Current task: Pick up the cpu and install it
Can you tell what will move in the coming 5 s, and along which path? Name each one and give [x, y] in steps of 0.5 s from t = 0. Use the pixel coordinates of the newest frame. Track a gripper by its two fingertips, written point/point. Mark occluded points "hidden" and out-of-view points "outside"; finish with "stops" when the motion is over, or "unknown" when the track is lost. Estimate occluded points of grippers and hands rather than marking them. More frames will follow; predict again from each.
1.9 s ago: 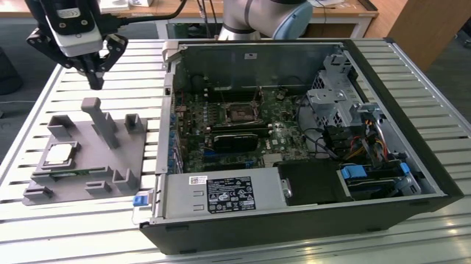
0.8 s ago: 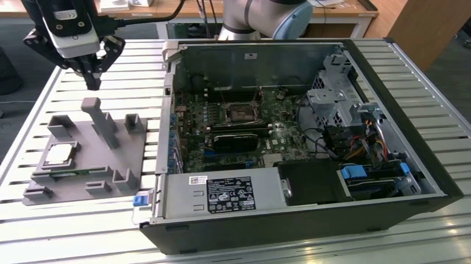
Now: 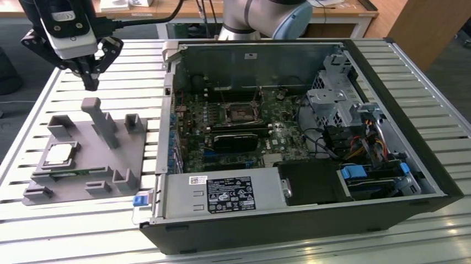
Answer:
gripper: [97, 98]/[96, 98] [95, 99]/[95, 99] [94, 99]/[94, 99] [93, 99]/[92, 99] [91, 99]/[91, 99] [90, 100]/[90, 100] [89, 100]/[88, 100] [85, 100]/[85, 100] [81, 101]/[81, 101] [73, 103]/[73, 103] [71, 105]/[71, 105]

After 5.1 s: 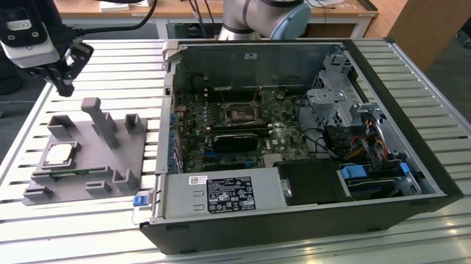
gripper: [71, 105]/[71, 105] [70, 106]/[70, 106] [60, 108]/[60, 108] [49, 110]/[48, 110] [37, 112]/[36, 112] [26, 113]/[25, 113] [18, 115]/[18, 115] [17, 117]/[17, 117] [19, 122]/[19, 122] [22, 128]/[19, 128] [31, 133]/[17, 133]

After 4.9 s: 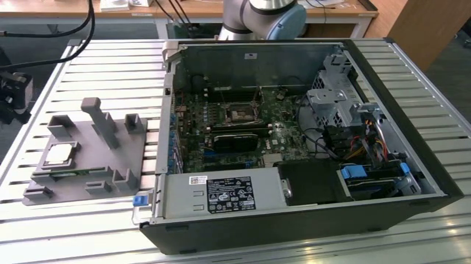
gripper: [28, 132]/[17, 133] [40, 135]/[18, 135] [50, 136]/[15, 137] [55, 138]/[13, 140] [58, 140]/[16, 142] [60, 143]/[19, 145] [62, 145]/[22, 148] [64, 148]/[25, 150] [67, 150]/[28, 153] [69, 153]/[30, 156] [71, 155]/[33, 158]

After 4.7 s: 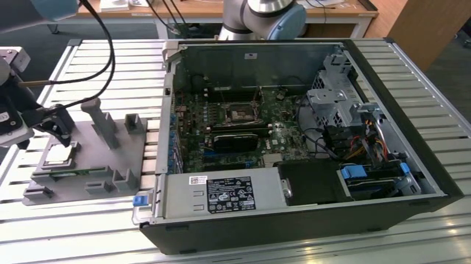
gripper: [69, 154]/[31, 157] [72, 156]/[34, 159] [74, 158]/[37, 161] [76, 160]/[39, 163] [78, 160]/[42, 163] [75, 161]/[44, 164] [75, 163]/[47, 165] [75, 162]/[48, 164] stops

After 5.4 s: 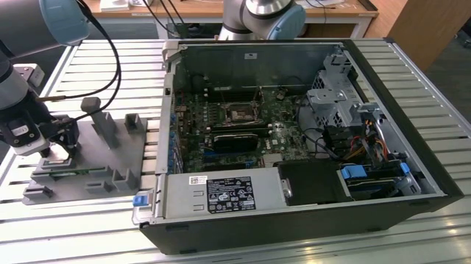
square silver CPU: [59, 153] [59, 153] [59, 153] [59, 153] [59, 153] [58, 152] [55, 149] [53, 147] [50, 145] stops
gripper: [74, 161]/[51, 163] [75, 161]/[49, 163] [75, 161]/[48, 163] [75, 161]/[48, 163] [73, 161]/[51, 163] [72, 160]/[51, 162] [69, 158]/[47, 160] [68, 156]/[46, 158] [66, 154]/[44, 156] stops

